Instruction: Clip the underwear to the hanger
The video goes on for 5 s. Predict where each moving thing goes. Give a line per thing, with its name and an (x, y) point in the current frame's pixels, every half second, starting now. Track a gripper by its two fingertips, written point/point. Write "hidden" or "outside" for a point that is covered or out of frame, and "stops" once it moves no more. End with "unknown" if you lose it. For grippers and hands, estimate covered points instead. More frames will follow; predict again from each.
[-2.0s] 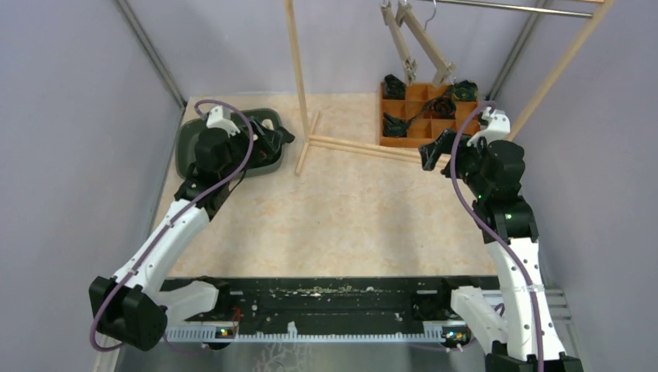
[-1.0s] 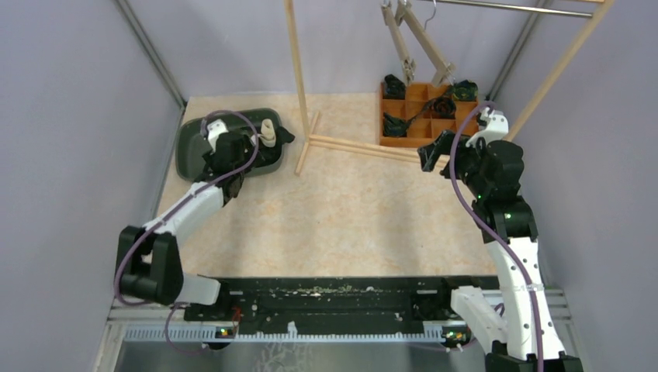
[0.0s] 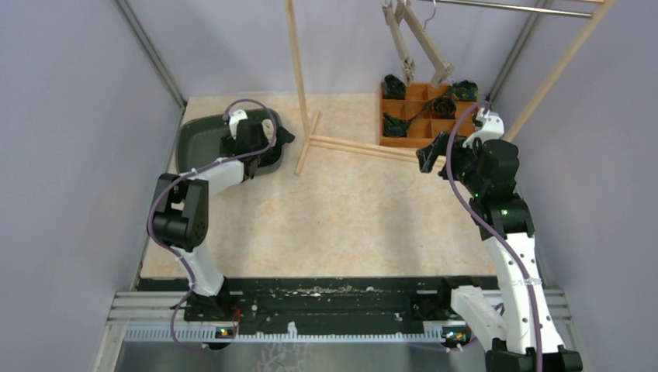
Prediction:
olive green underwear with cream waistband: (261, 138) (261, 138) (256, 140) (290, 151) (313, 171) (357, 160) (365, 168) (360, 186) (359, 191) stops
robot's left gripper: (241, 153)/(261, 144) (244, 147)/(252, 144) (253, 130)/(253, 130) (307, 135)/(307, 135) (335, 172)/(335, 172) (343, 136)/(343, 136) (354, 205)/(354, 205) (360, 206)/(379, 215) (347, 195)/(368, 205) (331, 187)/(352, 193) (343, 173)/(363, 176)

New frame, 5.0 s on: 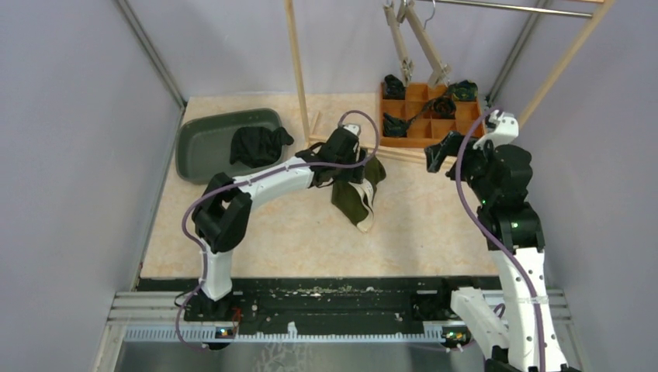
wooden clip hanger: (424, 42) (424, 42) (424, 42) (424, 42) (425, 42) (427, 42) (430, 41) (448, 44) (451, 94) (433, 124) (420, 140)
robot's left gripper: (342, 172)/(362, 176) (315, 156)/(337, 156) (313, 166)/(334, 166) (312, 168)/(334, 168) (311, 168)/(333, 168) (310, 169)/(332, 169) (310, 170)/(332, 170) (309, 171)/(331, 170) (317, 173)/(338, 174) (328, 183)/(348, 182) (351, 186)/(372, 187)
robot's right gripper: (427, 147)/(460, 151) (446, 80)/(484, 83) (435, 40)/(472, 44) (424, 68)/(457, 72) (425, 70)/(453, 73) (435, 69)/(438, 70) (439, 71)/(444, 72) (455, 75)/(461, 76) (457, 131)/(462, 132) (433, 167)/(437, 168) (429, 169)/(433, 169)

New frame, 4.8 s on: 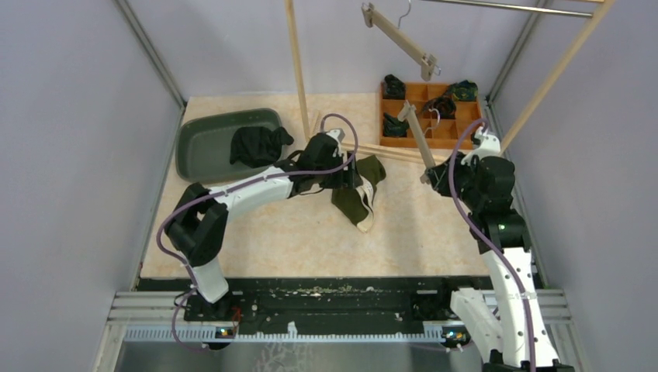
wooden clip hanger: (419, 141) (420, 140) (421, 139) (422, 139) (422, 140) (415, 146) (404, 150) (389, 150) (382, 151) (378, 153) (376, 155)
robot's left gripper: (342, 183)/(362, 183) (354, 200)/(375, 200) (356, 203)/(377, 201) (360, 204)/(381, 201) (366, 205)/(375, 204) (374, 190)/(374, 190) (367, 173)/(367, 173) stops
robot's right gripper: (430, 170)/(434, 171) (429, 168)/(433, 169) (430, 169)/(434, 170) (430, 171)/(435, 172) (430, 173)/(435, 173) (425, 180)/(429, 181) (412, 178)/(416, 178) (398, 180)/(402, 180) (391, 183)/(394, 183) (387, 183)/(390, 182) (384, 186)/(387, 185)

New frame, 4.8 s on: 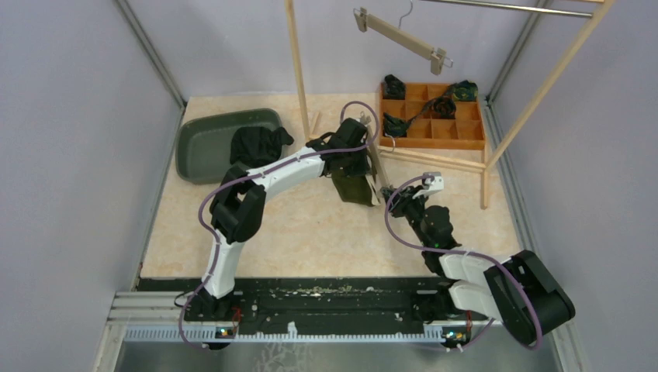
olive green underwear with cream waistband: (357, 179) (356, 178) (356, 177) (356, 177) (356, 177) (359, 176) (363, 174) (370, 173) (374, 176) stops
wooden clip hanger: (376, 155) (377, 154) (377, 153) (374, 153) (376, 153) (392, 147) (403, 146) (409, 150) (414, 150) (422, 151) (424, 153)
robot's left gripper: (371, 173)/(371, 173) (371, 171)/(371, 171) (371, 171)/(371, 171) (371, 171)/(371, 171) (373, 170)/(373, 170) (377, 169)/(380, 168) (375, 166)/(389, 164) (386, 155)/(399, 153) (377, 174)/(391, 172) (385, 168)/(399, 166) (377, 195)/(391, 194)
robot's right gripper: (384, 187)/(387, 187) (382, 185)/(386, 185) (383, 184)/(387, 184) (382, 185)/(386, 185) (383, 185)/(387, 184) (396, 181)/(400, 181) (406, 181)/(410, 181) (411, 184)/(415, 184) (413, 185)/(417, 185) (418, 185)/(422, 186) (422, 185)/(426, 186)

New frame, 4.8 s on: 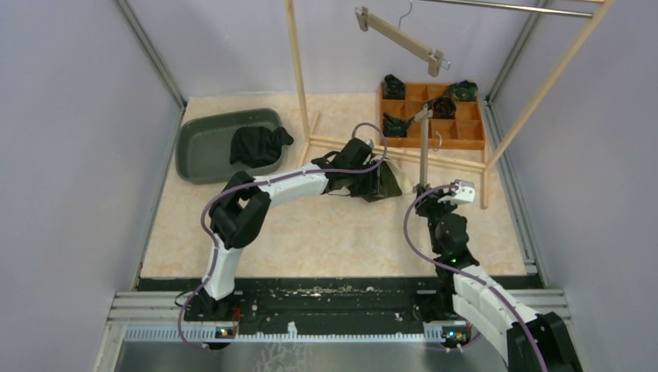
olive green underwear with cream waistband: (375, 178) (372, 178) (368, 179) (362, 181) stops
wooden clip hanger: (425, 152) (423, 154) (421, 157) (409, 159) (407, 150) (419, 143) (423, 144) (424, 148) (416, 154) (402, 157) (394, 159)
robot's left gripper: (373, 196)/(387, 194) (382, 192)/(396, 191) (366, 195)/(379, 193) (359, 184)/(372, 181) (376, 173)/(389, 171) (374, 180)/(388, 178) (373, 183)/(387, 182) (376, 182)/(390, 180) (381, 182)/(386, 181) stops
robot's right gripper: (422, 184)/(426, 185) (423, 185)/(427, 186) (421, 187)/(425, 188) (410, 189)/(414, 189) (407, 181)/(411, 182) (418, 176)/(421, 177) (420, 179)/(424, 180) (421, 182)/(425, 183) (418, 185)/(421, 185) (406, 187)/(409, 187) (399, 187)/(402, 187)

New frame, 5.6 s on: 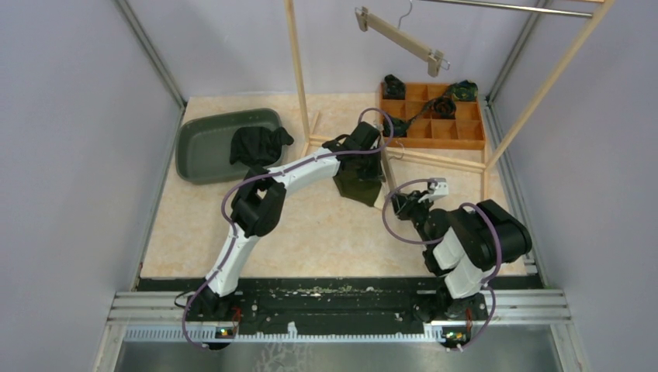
robot's left gripper: (385, 181)/(385, 181) (386, 179)/(386, 179) (386, 178)/(386, 178) (386, 176)/(386, 176) (384, 174)/(384, 174) (382, 170)/(382, 170) (381, 171)/(381, 171) (380, 170)/(380, 170) (370, 172)/(385, 169) (360, 156)/(377, 152) (334, 170)/(349, 165)
robot's right gripper: (392, 192)/(395, 192) (391, 188)/(394, 188) (391, 187)/(394, 187) (390, 186)/(393, 186) (390, 186)/(393, 186) (388, 184)/(392, 184) (386, 184)/(390, 184) (379, 182)/(394, 183) (386, 184)/(408, 185) (400, 170)/(426, 175) (397, 182)/(424, 188)

